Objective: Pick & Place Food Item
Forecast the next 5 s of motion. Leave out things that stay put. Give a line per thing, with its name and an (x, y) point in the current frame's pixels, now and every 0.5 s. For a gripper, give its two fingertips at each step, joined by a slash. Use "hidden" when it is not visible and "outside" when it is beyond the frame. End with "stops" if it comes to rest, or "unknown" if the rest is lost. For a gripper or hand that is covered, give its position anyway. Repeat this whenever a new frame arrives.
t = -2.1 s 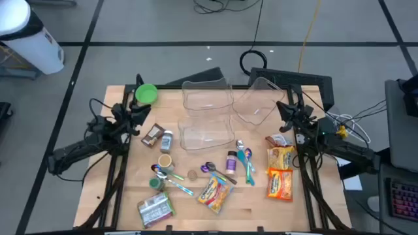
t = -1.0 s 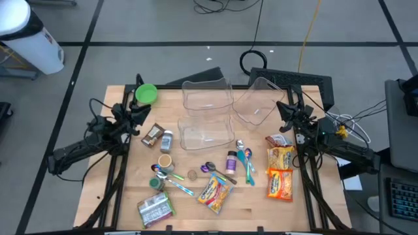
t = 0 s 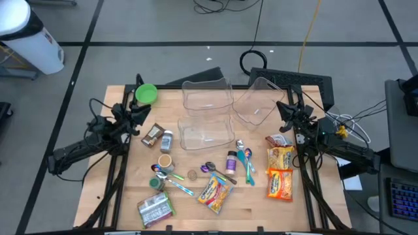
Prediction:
robot's left gripper: (152, 106)/(152, 109) (152, 106)/(152, 109) (152, 106)/(152, 109) (149, 103)/(149, 106) (132, 94)/(130, 96) (137, 87)/(137, 90) (156, 80)/(158, 84) (171, 81)/(173, 84) (171, 81)/(174, 85) (174, 68)/(178, 74) (187, 66)/(190, 73)
robot's right gripper: (273, 105)/(273, 105) (273, 105)/(273, 105) (274, 105)/(274, 105) (263, 92)/(263, 92) (239, 89)/(239, 89) (233, 94)/(233, 94) (233, 93)/(233, 93) (233, 93)/(233, 93) (233, 95)/(233, 94) (251, 77)/(248, 76) (240, 98)/(241, 91)

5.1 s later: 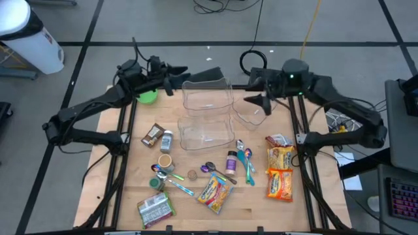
red snack bag: (280, 145) (280, 145) (280, 145) (280, 145) (280, 145) (280, 145) hidden hidden (276, 140) (273, 140) (268, 139)
yellow snack bag: (280, 161) (280, 161) (280, 161) (280, 161) (280, 161) (280, 160) (280, 158) (279, 157) (276, 150) (273, 151) (269, 159)
robot's left gripper: (189, 69)/(191, 75) (190, 71)/(192, 78) (193, 78)/(194, 85) (196, 85)/(196, 92) stops
robot's right gripper: (246, 100)/(248, 91) (267, 119)/(269, 108) (262, 128)/(265, 119) (269, 134)/(271, 122) (277, 143)/(278, 132) (281, 148)/(282, 137) (283, 147)/(285, 138) (283, 144)/(283, 144) (279, 139)/(279, 139) (278, 140)/(278, 140) (272, 138)/(272, 138)

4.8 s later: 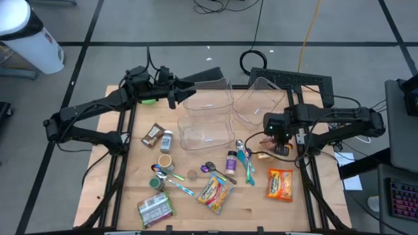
red snack bag: (272, 142) (263, 133) (243, 131) (222, 127) (218, 125) (218, 124) (218, 122) (219, 122) (214, 112) (205, 98) (205, 94)
yellow snack bag: (271, 153) (266, 168) stops
robot's left gripper: (195, 84)/(196, 91) (205, 97)/(206, 106) (208, 103)/(209, 114) (210, 104)/(211, 117) (215, 113)/(215, 126) (217, 111)/(218, 122) (217, 114)/(217, 117) (217, 115)/(217, 115) (213, 105)/(213, 105) (194, 81)/(194, 81) (200, 89)/(200, 89)
robot's right gripper: (277, 142)/(277, 142) (268, 131)/(268, 131) (246, 128)/(246, 128) (223, 121)/(223, 121) (220, 119)/(220, 119) (219, 119)/(219, 119) (219, 119)/(219, 119) (223, 117)/(222, 113) (232, 108)/(233, 99) (224, 100)/(225, 91) (223, 96)/(224, 89)

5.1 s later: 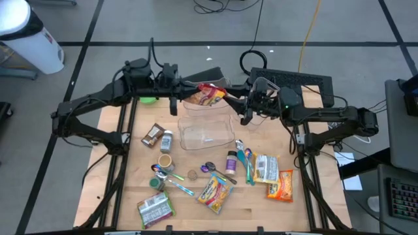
red snack bag: (206, 95) (211, 94) (210, 97) (215, 102) (217, 108) (219, 110) (219, 111) (215, 104) (205, 87) (194, 70) (192, 66)
robot's left gripper: (202, 89)/(202, 89) (207, 88)/(207, 88) (207, 89)/(207, 90) (202, 78)/(203, 87) (211, 88)/(211, 97) (218, 98)/(218, 107) (216, 101)/(216, 104) (216, 106)/(216, 106) (208, 96)/(208, 96) (188, 63)/(188, 63) (181, 51)/(181, 51)
robot's right gripper: (223, 96)/(224, 89) (222, 97)/(223, 91) (222, 96)/(222, 96) (224, 97)/(224, 97) (224, 104)/(224, 104) (224, 106)/(224, 106) (224, 108)/(224, 108) (225, 108)/(224, 107) (241, 93)/(240, 86) (250, 90)/(249, 82) (251, 80)/(254, 71)

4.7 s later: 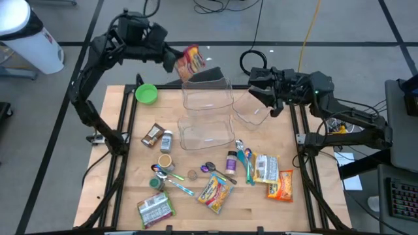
red snack bag: (190, 63) (193, 68) (196, 73) (196, 80) (195, 85) (192, 88) (189, 93) (192, 95) (194, 97) (193, 99) (192, 100)
robot's left gripper: (183, 54)/(183, 54) (185, 55)/(185, 55) (193, 65)/(193, 65) (196, 74)/(196, 74) (195, 78)/(195, 78) (188, 85)/(188, 85) (187, 88)/(187, 88) (191, 87)/(191, 87) (193, 92)/(193, 92) (193, 94)/(193, 94) (190, 96)/(191, 96)
robot's right gripper: (249, 88)/(249, 80) (258, 76)/(263, 68) (264, 83)/(269, 76) (264, 84)/(269, 77) (261, 90)/(265, 83) (258, 89)/(263, 83) stops

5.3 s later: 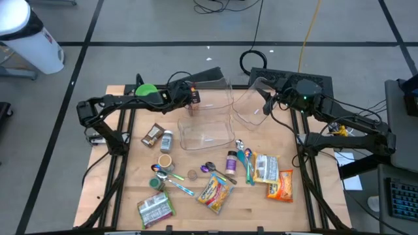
red snack bag: (192, 100) (191, 100) (192, 102) (201, 102) (205, 102) stops
robot's left gripper: (190, 96)/(190, 96) (188, 96)/(189, 96) (182, 93)/(188, 92) (181, 93)/(188, 93) (183, 94)/(189, 94) (196, 71)/(202, 73) (206, 89)/(212, 89) (199, 99)/(206, 101) (194, 99)/(201, 101) (198, 97)/(203, 101) (199, 96)/(203, 101)
robot's right gripper: (256, 88)/(261, 81) (256, 88)/(261, 82) (255, 87)/(260, 81) (250, 92)/(254, 86) (247, 93)/(252, 87) (247, 94)/(250, 88) (246, 97)/(250, 91) (247, 100)/(250, 94) (247, 100)/(250, 94) (247, 100)/(250, 94) (248, 96)/(252, 90)

